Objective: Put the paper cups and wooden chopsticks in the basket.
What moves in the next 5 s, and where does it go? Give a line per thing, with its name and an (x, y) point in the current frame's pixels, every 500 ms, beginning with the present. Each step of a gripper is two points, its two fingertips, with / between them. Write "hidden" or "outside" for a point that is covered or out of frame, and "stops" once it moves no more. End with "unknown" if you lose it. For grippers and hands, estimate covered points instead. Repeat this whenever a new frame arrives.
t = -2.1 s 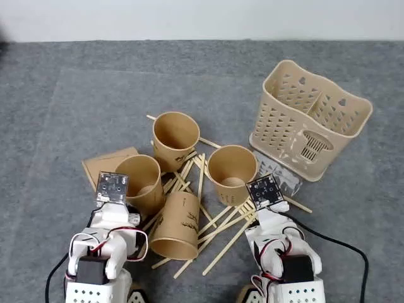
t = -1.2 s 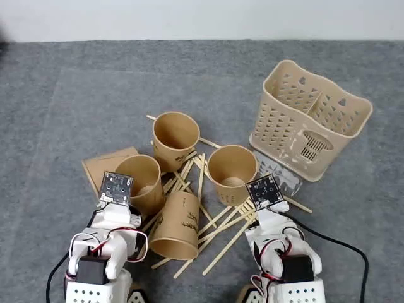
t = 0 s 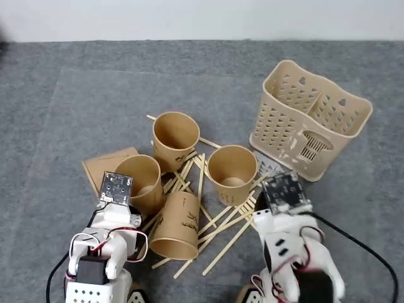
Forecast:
brown paper cup: (232, 175) (232, 175) (232, 175) (225, 166) (218, 158) (214, 154) (211, 155) (211, 160) (212, 164) stops
brown paper cup: (175, 141) (175, 141) (175, 141) (175, 141) (174, 140) (174, 140) (170, 126) (160, 114) (128, 114) (89, 123) (61, 135)
wooden chopstick: (236, 202) (236, 202) (236, 202) (232, 197) (228, 193) (226, 191) (224, 194) (223, 196) stops
right gripper: (264, 198)/(272, 196) (275, 173)/(285, 172) (268, 170)/(283, 168) (255, 162)/(274, 158) (241, 154)/(265, 149) (232, 151)/(258, 147) (225, 160)/(251, 155) (220, 161)/(246, 155) (221, 167)/(243, 154) (223, 177)/(240, 157) (221, 180)/(234, 154)

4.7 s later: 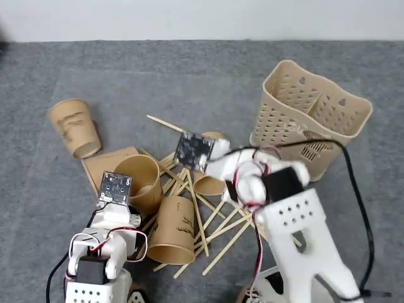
brown paper cup: (212, 164) (212, 164) (205, 170) (205, 168) (253, 125) (317, 120) (343, 120) (337, 120) (331, 120) stops
brown paper cup: (74, 128) (52, 140) (78, 127) (85, 123) (77, 126) (60, 135) (66, 131) (70, 129) (67, 131) (61, 134) (65, 132)
brown paper cup: (172, 231) (172, 231) (172, 232) (170, 241) (170, 244) (170, 244) (170, 244) (170, 244) (170, 244) (170, 244) (167, 242)
wooden chopstick: (183, 184) (183, 184) (182, 184) (183, 193) stops
left gripper: (125, 213)/(133, 215) (125, 213)/(133, 215) (125, 213)/(133, 215) (125, 213)/(133, 215) (125, 213)/(133, 215) (125, 213)/(133, 215) (125, 213)/(133, 215) (125, 213)/(133, 215) (125, 213)/(133, 215) (125, 213)/(133, 215) (108, 208)/(116, 209)
right gripper: (224, 180)/(239, 158) (220, 181)/(231, 151) (214, 184)/(226, 166) (220, 174)/(228, 165) (272, 135)/(279, 128) (334, 130)/(341, 125) (357, 127)/(365, 123) (350, 124)/(359, 119) (327, 130)/(340, 122) (292, 147)/(308, 135) (268, 156)/(283, 143)

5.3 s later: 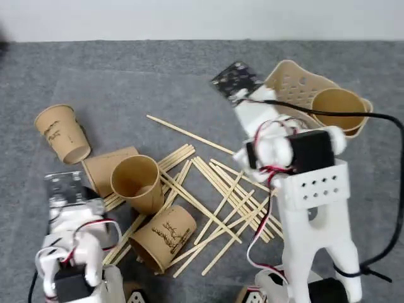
brown paper cup: (140, 184) (140, 184) (140, 184) (142, 196) (162, 165) (245, 118) (317, 110) (341, 109) (342, 108) (340, 111) (337, 114)
left gripper: (82, 201)/(90, 201) (54, 213)/(61, 210) (54, 213)/(61, 210) (54, 213)/(61, 210) (54, 213)/(61, 210) (54, 213)/(61, 210) (54, 213)/(61, 210) (54, 213)/(61, 210) (51, 213)/(59, 210) (47, 212)/(55, 209) (43, 211)/(50, 209)
right gripper: (256, 158)/(272, 145) (188, 178)/(202, 163) (156, 186)/(170, 171) (154, 190)/(162, 181) (176, 154)/(183, 148) (266, 116)/(273, 111) (337, 111)/(345, 108) (352, 114)/(362, 111) (342, 121)/(354, 116) (327, 130)/(342, 123) (312, 140)/(329, 131)

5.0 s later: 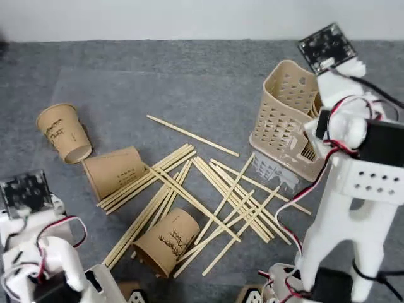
left gripper: (43, 211)/(50, 209) (35, 199)/(43, 198) (38, 203)/(46, 203) (41, 207)/(49, 207) (43, 209)/(51, 209) (46, 211)/(54, 213) (50, 213)/(57, 216) (51, 214)/(58, 218) (51, 215)/(59, 218) (51, 215)/(59, 218) (51, 206)/(62, 218)
right gripper: (312, 140)/(329, 131) (302, 166)/(319, 157) (295, 185)/(312, 175) (277, 190)/(294, 179) (255, 195)/(271, 183) (245, 196)/(260, 183) (235, 192)/(250, 178) (221, 179)/(235, 165) (215, 185)/(230, 171) (229, 191)/(245, 180) (234, 191)/(251, 179)

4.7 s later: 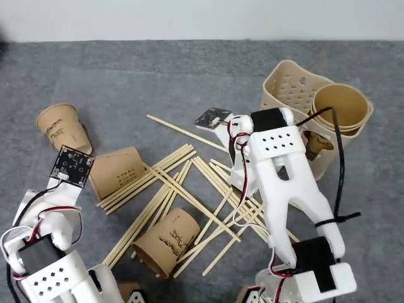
brown paper cup: (114, 172) (114, 172) (114, 171) (115, 171) (128, 170) (131, 161) (136, 134) (188, 101) (269, 77) (330, 76) (347, 89)
wooden chopstick: (185, 196) (185, 196) (185, 196) (185, 196) (186, 193) (184, 187) stops
left gripper: (51, 215)/(59, 218) (50, 199)/(64, 218) (68, 182)/(79, 202) (85, 165)/(93, 185) (109, 165)/(113, 178) (115, 160)/(119, 167) (119, 135)/(125, 141) (164, 98)/(171, 103) (241, 72)/(248, 76) (300, 70)/(307, 74) (319, 84)/(327, 89)
right gripper: (238, 191)/(255, 180) (232, 191)/(248, 179) (231, 190)/(248, 178) (231, 189)/(247, 177) (231, 189)/(247, 177) (231, 188)/(247, 175) (259, 176)/(278, 164) (323, 178)/(355, 173) (361, 190)/(399, 196) (351, 188)/(403, 197) (340, 184)/(401, 191)

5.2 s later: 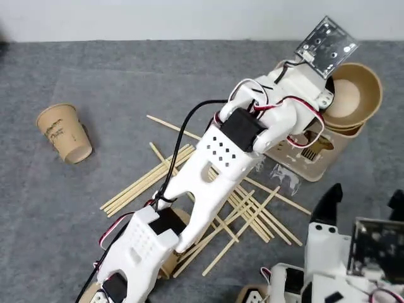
brown paper cup: (347, 96) (349, 98) (338, 107) stops
brown paper cup: (165, 242) (165, 242) (165, 242) (165, 242) (165, 242) (165, 242) (165, 242) (165, 242) (169, 241) (175, 237) (189, 219)
wooden chopstick: (201, 201) (201, 201) (201, 201) (201, 201) (201, 201) (201, 201) (201, 201) (201, 201) (201, 200) (200, 199) (203, 186)
wooden chopstick: (182, 185) (182, 185) (182, 185) (182, 185) (182, 185) (182, 185) (182, 185) (182, 185) (182, 185) (182, 185) (190, 180)
left gripper: (320, 91)/(328, 95) (322, 92)/(330, 97) (302, 58)/(330, 69) (223, 68)/(251, 75) (145, 78)/(171, 81) (66, 88)/(92, 87) (43, 109)/(71, 110) (21, 130)/(50, 132) (12, 140)/(42, 142) stops
right gripper: (339, 184)/(400, 190) (338, 182)/(398, 188) (338, 182)/(398, 188) (309, 185)/(360, 182) (280, 188)/(322, 176) (251, 191)/(284, 170) (215, 226)/(238, 199) (180, 261)/(191, 227) (164, 269)/(173, 236) (162, 260)/(173, 230) (178, 235)/(184, 221)

